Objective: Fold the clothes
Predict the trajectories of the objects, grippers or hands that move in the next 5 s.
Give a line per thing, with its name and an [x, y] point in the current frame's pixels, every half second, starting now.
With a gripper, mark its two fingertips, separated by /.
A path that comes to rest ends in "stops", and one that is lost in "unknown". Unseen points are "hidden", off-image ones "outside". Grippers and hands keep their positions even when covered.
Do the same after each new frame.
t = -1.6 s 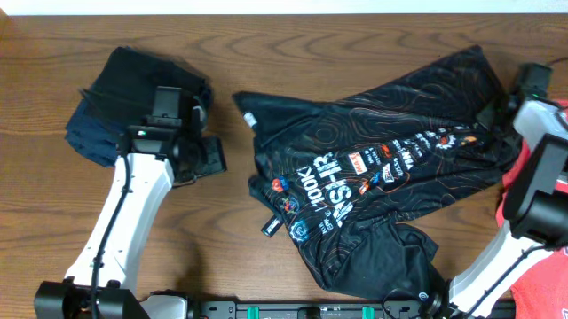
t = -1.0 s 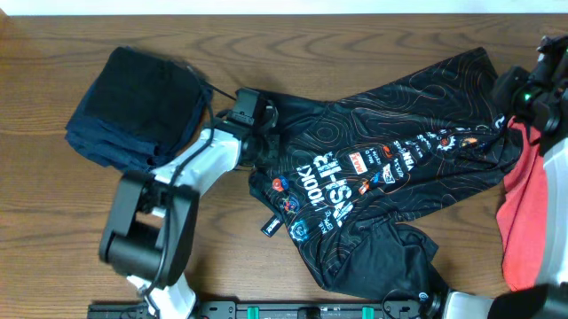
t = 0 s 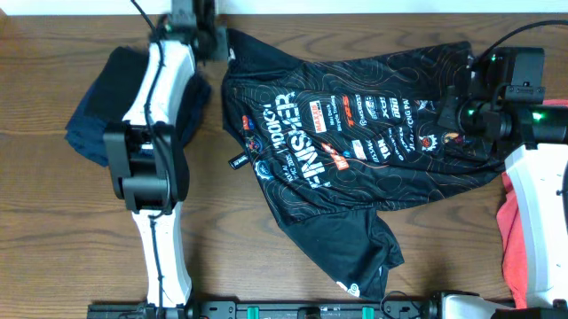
black printed T-shirt: [353, 142] [353, 142] [353, 142] [345, 137] [332, 129] [324, 124] [324, 124] [332, 121] stops
robot's left gripper: [217, 42]/[218, 42] [221, 101]/[237, 101] [261, 130]/[262, 130] [254, 112]/[255, 112] [206, 67]/[209, 67] [175, 36]/[203, 36] [153, 79]/[187, 79] [223, 99]/[257, 107] [223, 155]/[253, 159] [234, 203]/[261, 203] [247, 221]/[267, 219]
robot's right gripper: [441, 110]/[443, 111] [447, 107]/[460, 111] [447, 117]/[459, 121] [448, 116]/[458, 119] [447, 117]/[459, 121] [458, 108]/[472, 114] [437, 97]/[439, 98] [447, 78]/[447, 78] [512, 59]/[520, 65] [566, 8]/outside [511, 41]/[528, 49]

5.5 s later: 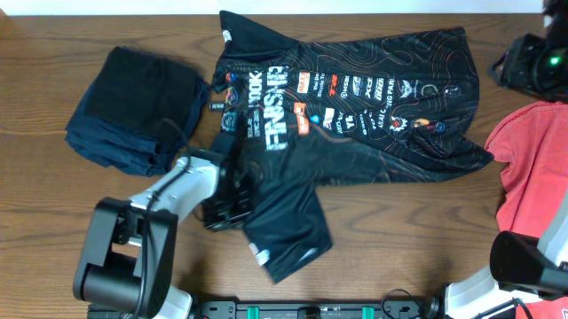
black printed T-shirt: [334, 124] [332, 133] [332, 133] [332, 133] [332, 133] [332, 133] [332, 133] [327, 138] [318, 146] [312, 151] [312, 151]
robot's left gripper: [239, 230]/[240, 230] [199, 239]/[200, 239] [217, 232]/[242, 225] [228, 237]/[229, 237] [181, 235]/[183, 234] [204, 239]/[230, 228] [237, 222]/[241, 220] [210, 249]/[211, 249] [192, 249]/[193, 249] [185, 247]/[187, 246] [180, 249]/[191, 243]
robot's right gripper: [488, 74]/[507, 81] [453, 124]/[469, 131] [446, 147]/[459, 156] [459, 140]/[474, 151] [459, 171]/[476, 184] [469, 183]/[485, 199] [470, 183]/[484, 199] [469, 184]/[484, 201] [453, 174]/[466, 188] [457, 155]/[466, 163] [434, 141]/[434, 141]

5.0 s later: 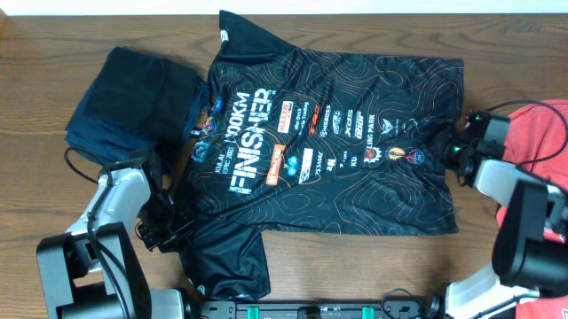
black printed T-shirt: [312, 151] [325, 144] [325, 144] [325, 145] [327, 147] [328, 149] [333, 152] stops
robot's left gripper: [180, 249]/[191, 243] [180, 249]/[191, 243] [180, 248]/[191, 242] [181, 245]/[196, 236] [176, 236]/[197, 224] [180, 237]/[201, 226] [180, 236]/[201, 224] [179, 237]/[201, 226] [193, 242]/[217, 229] [211, 247]/[227, 240] [201, 238]/[224, 229]
robot's right gripper: [434, 141]/[434, 141] [451, 121]/[454, 124] [480, 128]/[481, 130] [468, 195]/[468, 195] [496, 224]/[496, 225] [488, 205]/[492, 210] [484, 252]/[484, 252] [476, 217]/[481, 226] [488, 195]/[499, 210] stops

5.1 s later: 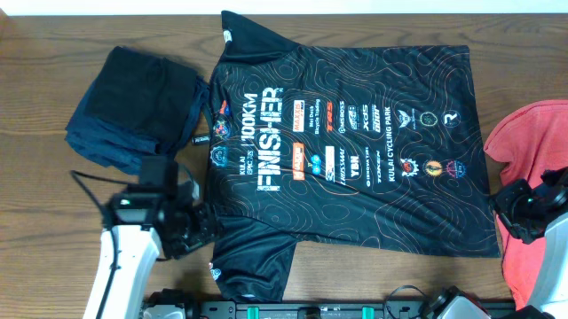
black printed T-shirt: [335, 152] [336, 151] [337, 150] [337, 150] [337, 150] [336, 149] [337, 142] [338, 129] [341, 124] [342, 120] [343, 118]
robot's left gripper: [203, 243]/[225, 233] [217, 264]/[232, 257] [225, 250]/[226, 250] [221, 232]/[222, 231] [220, 232]/[221, 231] [218, 243]/[219, 243] [221, 219]/[222, 218] [224, 195]/[225, 195] [224, 173]/[225, 173] [224, 154]/[225, 154] [220, 141]/[221, 141]
robot's right gripper: [489, 198]/[500, 214] [490, 198]/[501, 213] [491, 199]/[503, 216] [482, 238]/[492, 258] [485, 253]/[489, 262] [488, 243]/[488, 243] [498, 211]/[498, 211] [499, 177]/[499, 177] [497, 157]/[497, 157] [503, 152]/[503, 152] [498, 159]/[498, 159]

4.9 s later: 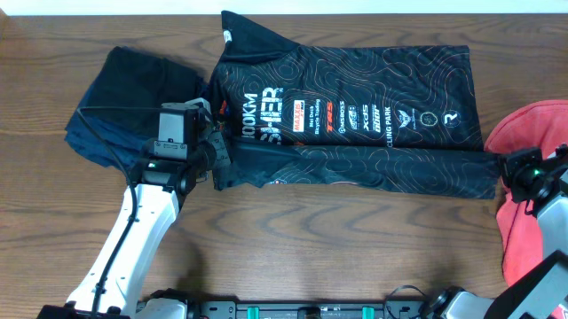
robot's left gripper: [222, 142]/[223, 142] [218, 125]/[219, 125] [221, 133]/[223, 132] [197, 144]/[226, 139] [215, 154]/[235, 151] [237, 147]/[238, 147] [244, 105]/[245, 105] [242, 141]/[252, 137] [244, 158]/[258, 156] [258, 161]/[259, 161] [268, 119]/[269, 119]
robot's right gripper: [500, 157]/[500, 157] [493, 148]/[493, 148] [488, 135]/[489, 137] [474, 127]/[482, 145] [443, 139]/[453, 153] [442, 140]/[452, 153] [443, 141]/[453, 153] [442, 142]/[452, 155] [440, 145]/[451, 159] stops

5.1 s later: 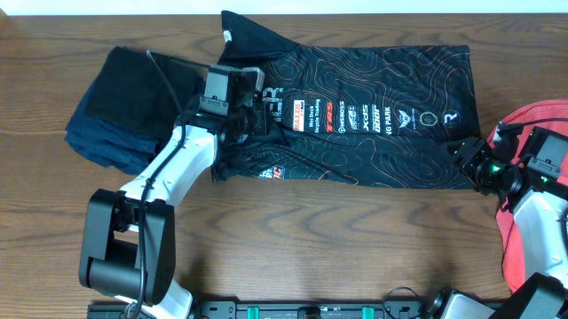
robot's left gripper: [269, 113]/[269, 113] [273, 99]/[274, 99] [261, 94]/[290, 96] [242, 117]/[263, 117] [253, 123]/[266, 125] [257, 113]/[258, 113] [245, 82]/[246, 82] [237, 70]/[238, 71] [229, 60]/[245, 62] [237, 90]/[273, 97] [235, 163]/[264, 163]
robot's right gripper: [442, 146]/[453, 160] [443, 147]/[454, 160] [443, 147]/[454, 161] [442, 148]/[454, 162] [442, 148]/[454, 162] [442, 148]/[454, 162] [443, 148]/[455, 162] [443, 148]/[455, 162] [442, 150]/[454, 165] [442, 152]/[455, 166] [443, 172]/[458, 189]

